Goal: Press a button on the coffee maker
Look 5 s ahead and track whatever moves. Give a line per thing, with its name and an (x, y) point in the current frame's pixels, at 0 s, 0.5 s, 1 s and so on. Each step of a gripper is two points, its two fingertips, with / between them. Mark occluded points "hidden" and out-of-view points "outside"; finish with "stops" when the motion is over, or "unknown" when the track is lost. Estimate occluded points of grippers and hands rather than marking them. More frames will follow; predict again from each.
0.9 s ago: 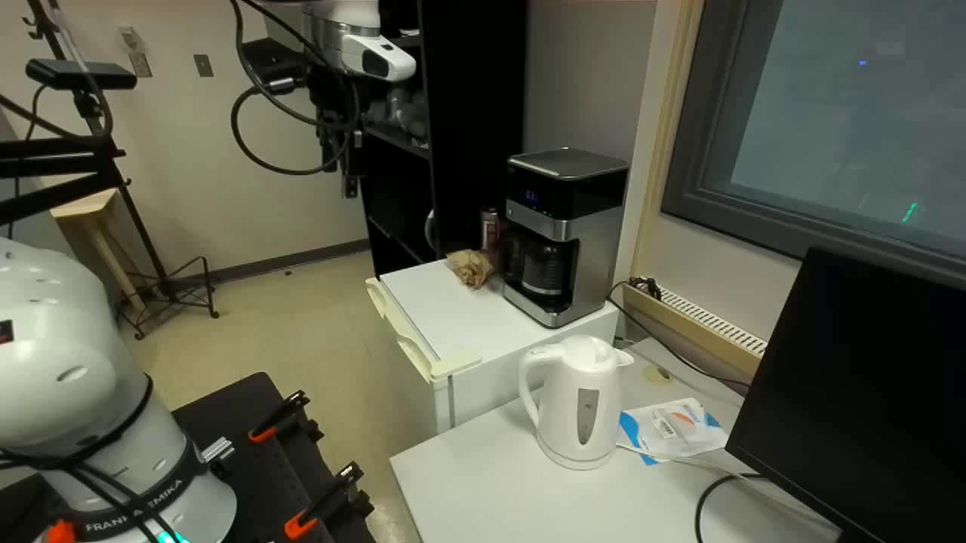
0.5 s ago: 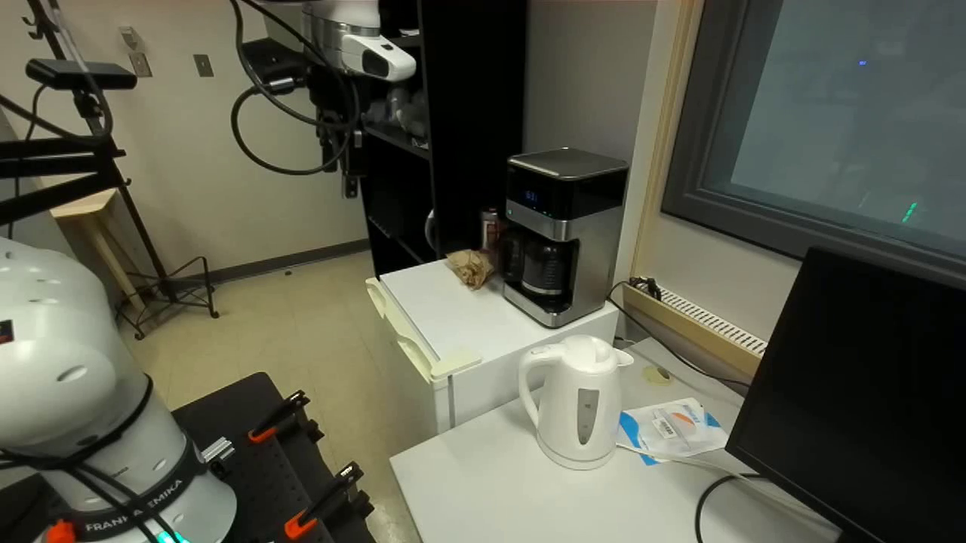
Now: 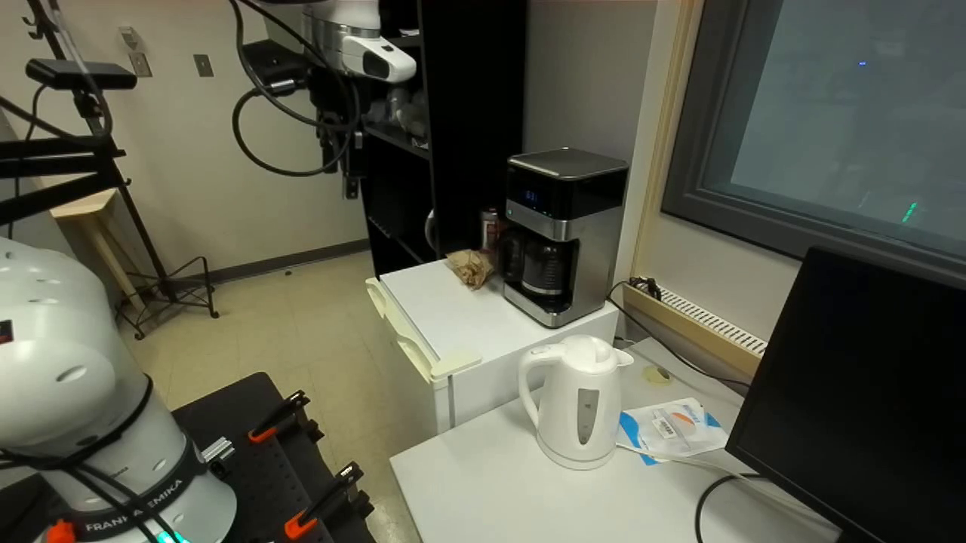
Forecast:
gripper: (353, 201)/(334, 177) (376, 221)/(354, 198) (428, 233)/(394, 219) (454, 231)/(430, 227) (469, 233)/(467, 233) (508, 228)/(507, 228) (530, 218)/(528, 218) (533, 217)/(531, 217) (535, 220)/(534, 220) (531, 219)/(530, 219) (494, 217)/(493, 217)

